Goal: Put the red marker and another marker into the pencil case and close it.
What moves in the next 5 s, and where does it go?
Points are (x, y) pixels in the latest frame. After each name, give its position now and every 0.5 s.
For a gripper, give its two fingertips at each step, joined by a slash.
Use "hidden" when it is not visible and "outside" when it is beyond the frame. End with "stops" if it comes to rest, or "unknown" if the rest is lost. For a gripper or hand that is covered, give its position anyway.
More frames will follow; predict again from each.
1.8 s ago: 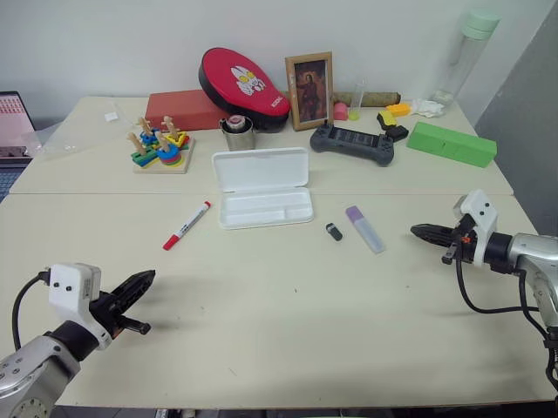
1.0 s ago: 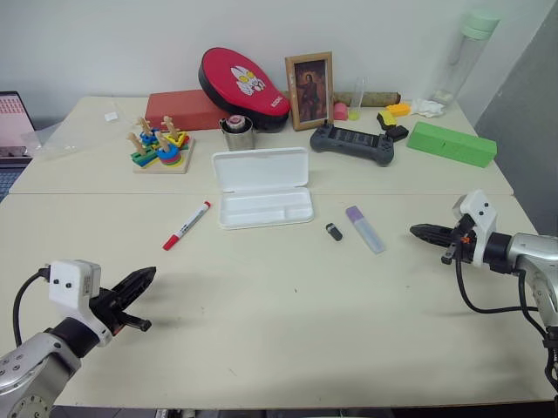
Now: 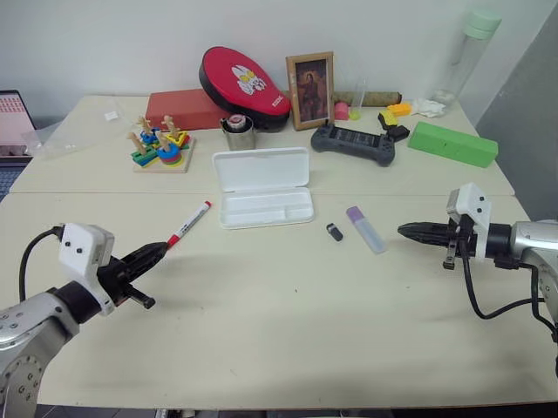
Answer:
white plastic pencil case: (263, 188) (263, 188) (263, 188) (263, 188) (263, 188) (262, 188) (256, 186) (256, 187) (264, 200) (263, 228) (275, 248)
left gripper: (166, 242)/(168, 246) (167, 235)/(185, 247) (182, 222)/(209, 245) (213, 212)/(235, 242) (231, 215)/(246, 246) (238, 218)/(249, 245) (242, 221)/(249, 235) (247, 225)/(251, 231) (250, 238)/(253, 244) (242, 268)/(245, 275) (251, 291)/(253, 298)
right gripper: (398, 228)/(398, 232) (394, 230)/(394, 233) (390, 234)/(390, 237) (387, 239)/(387, 243) stops

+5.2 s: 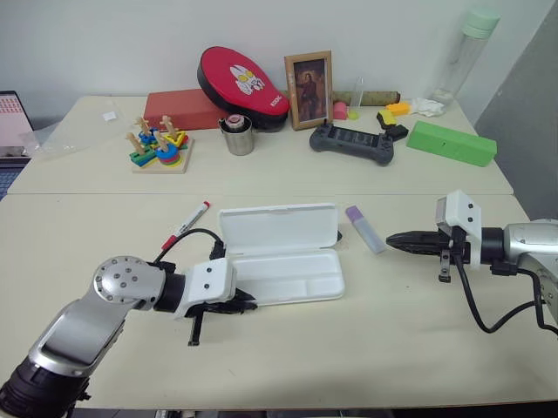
white plastic pencil case: (282, 254) (279, 260) (286, 265) (286, 265) (286, 265) (290, 263) stops
left gripper: (255, 299)/(257, 307) (254, 303)/(255, 310) (258, 306)/(259, 313) (258, 306)/(259, 313) (258, 307)/(259, 314) (264, 301)/(264, 312) (264, 290)/(264, 319) (261, 280)/(260, 331) (237, 245)/(250, 289) (203, 232)/(231, 264) (174, 225)/(208, 247)
right gripper: (386, 239)/(386, 243) (387, 236)/(387, 239) (387, 236)/(387, 239) (388, 236)/(388, 239) (388, 236)/(388, 239) (388, 235)/(388, 239) (388, 235)/(388, 239) (388, 236)/(388, 239) (387, 235)/(387, 238) (382, 236)/(382, 239) (371, 235)/(371, 239)

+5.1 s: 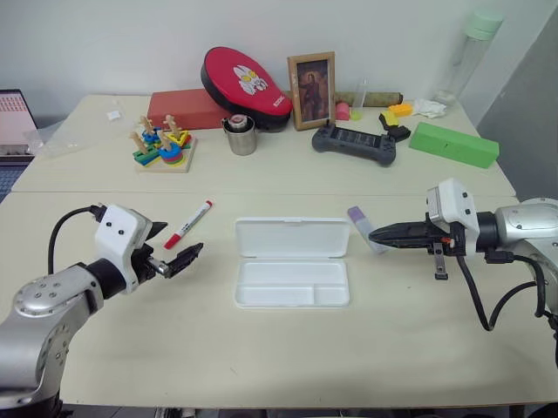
red and white marker: (187, 226) (187, 226) (187, 226) (188, 228) (190, 217) (211, 205) (263, 225) (280, 263) (288, 273) (290, 276) (289, 280)
left gripper: (168, 224)/(203, 244) (178, 216)/(210, 233) (189, 215)/(214, 227) (194, 219)/(207, 225) (196, 207)/(204, 212) (216, 195)/(224, 203) (270, 218)/(275, 230) (287, 257)/(290, 268) (298, 264)/(299, 280) (295, 255)/(299, 283) (280, 241)/(289, 285)
right gripper: (369, 234)/(369, 239) (368, 246)/(368, 250) stops

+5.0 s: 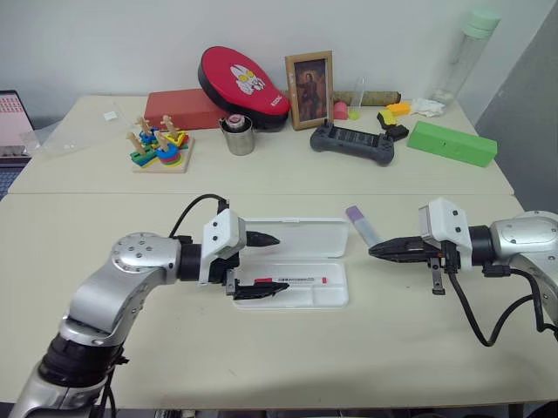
purple-capped translucent marker: (365, 229) (365, 229) (365, 229) (365, 229) (365, 229) (365, 229) (369, 220) (374, 206) (379, 191) (350, 200) (313, 231)
left gripper: (280, 241)/(289, 285) (242, 222)/(258, 265) (222, 212)/(244, 252) (220, 215)/(242, 255) (219, 215)/(242, 256) (219, 216)/(242, 257) (216, 212)/(241, 252) (212, 208)/(237, 246) (207, 204)/(234, 241) (196, 199)/(223, 234) (187, 197)/(214, 231)
right gripper: (368, 250)/(369, 253) (375, 229)/(373, 249) (377, 211)/(369, 245) (375, 209)/(363, 243) (373, 211)/(358, 242) (371, 214)/(354, 241) (374, 208)/(358, 232) (381, 197)/(367, 216) (387, 187)/(375, 201) (358, 195)/(350, 212) (321, 224)/(315, 246)

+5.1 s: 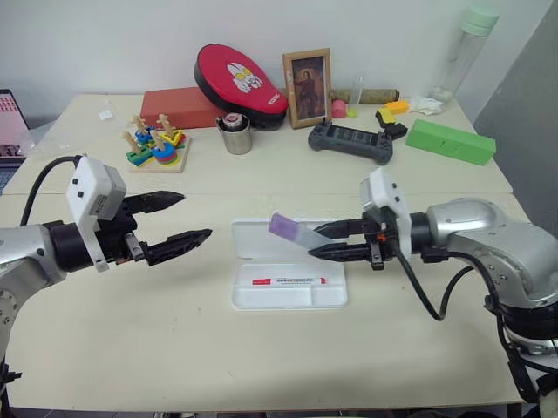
purple-capped translucent marker: (305, 237) (287, 263) (273, 287) (276, 290) (273, 295) (271, 299) stops
left gripper: (185, 197)/(212, 231) (186, 199)/(210, 234) (186, 202)/(208, 239) (184, 251)/(193, 300) (190, 253)/(196, 307) (193, 251)/(200, 304) (197, 247)/(205, 299) (197, 238)/(208, 288) (196, 233)/(209, 280) (196, 230)/(211, 276) (198, 228)/(213, 274)
right gripper: (313, 230)/(308, 253) (294, 254)/(290, 276) (278, 278)/(276, 298) (278, 280)/(278, 300) (275, 280)/(276, 304) (273, 264)/(275, 305) (270, 239)/(268, 282) (304, 209)/(298, 249) (340, 205)/(332, 241) (355, 215)/(346, 250) (340, 215)/(331, 246)

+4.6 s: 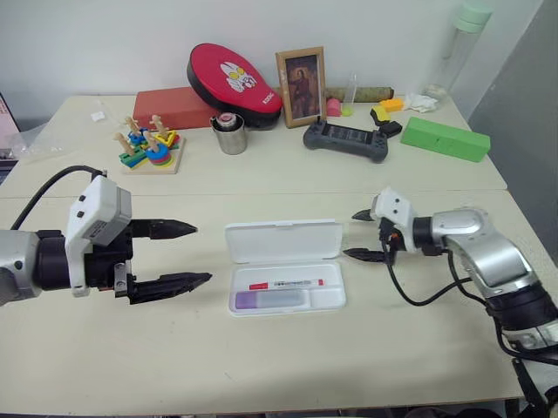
small black eraser: hidden hidden hidden hidden (360, 218) (379, 228) (362, 249) (324, 272) (327, 281) (325, 290) (322, 295)
left gripper: (197, 229)/(212, 275) (198, 228)/(214, 273) (198, 227)/(214, 272) (198, 226)/(215, 270) (199, 227)/(216, 270) (203, 236)/(218, 281) (208, 245)/(219, 293) (213, 248)/(221, 300) (209, 245)/(218, 295) (205, 243)/(214, 292) (203, 241)/(211, 290)
right gripper: (351, 217)/(343, 252) (337, 214)/(328, 245) (332, 221)/(330, 233) (344, 216)/(341, 225) (360, 214)/(356, 221) (379, 224)/(377, 232) (361, 245)/(361, 254) (323, 267)/(323, 277) (326, 277)/(326, 286) (323, 286)/(323, 295) (322, 281)/(323, 307)

